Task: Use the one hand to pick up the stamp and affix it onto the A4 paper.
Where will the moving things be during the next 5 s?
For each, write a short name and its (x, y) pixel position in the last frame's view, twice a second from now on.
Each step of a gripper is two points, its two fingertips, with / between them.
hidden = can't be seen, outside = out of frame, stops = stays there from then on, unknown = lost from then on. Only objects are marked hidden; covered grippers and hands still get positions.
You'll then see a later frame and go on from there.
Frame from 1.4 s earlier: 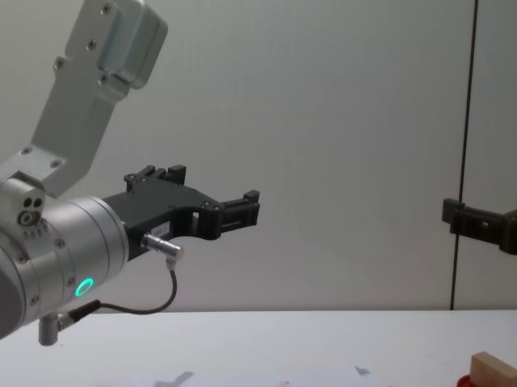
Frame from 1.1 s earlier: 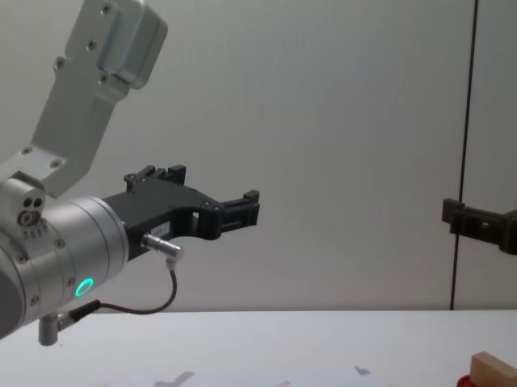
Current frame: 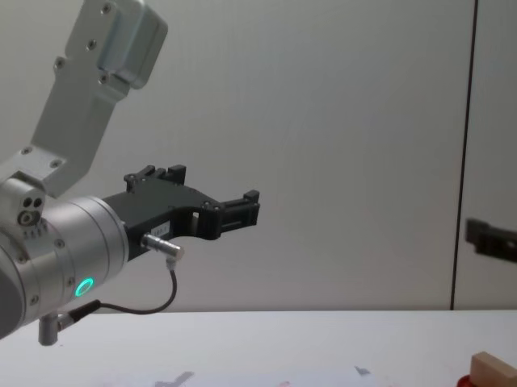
wooden block stamp: (494, 375) (494, 375) (494, 375) (494, 375) (494, 375) (494, 375) (490, 369) (447, 367) (404, 366) (371, 375) hidden
right gripper: (470, 231)/(515, 234) outside (515, 347)/(515, 334) (481, 371)/(515, 353) (465, 377)/(515, 356) (481, 374)/(502, 360) (477, 368)/(498, 356) (436, 368)/(457, 355) (395, 368)/(415, 353) (363, 377)/(382, 366) outside

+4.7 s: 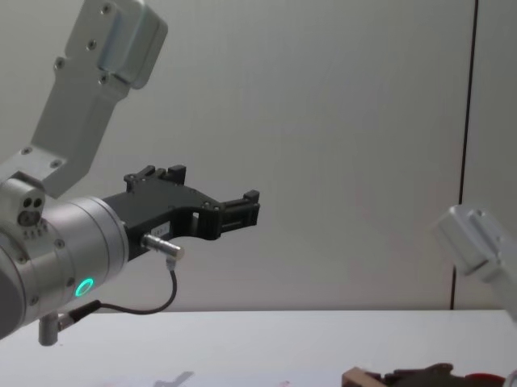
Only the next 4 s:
wooden block stamp: (363, 385) hidden hidden (337, 341) (429, 275) (491, 312) (499, 349) (500, 371) (502, 377)
right gripper: (355, 385)/(373, 379) outside outside (329, 339)/(349, 329) (416, 266)/(440, 261) (477, 303)/(501, 296) (485, 344)/(509, 335) (481, 368)/(512, 355) (473, 380)/(515, 362)

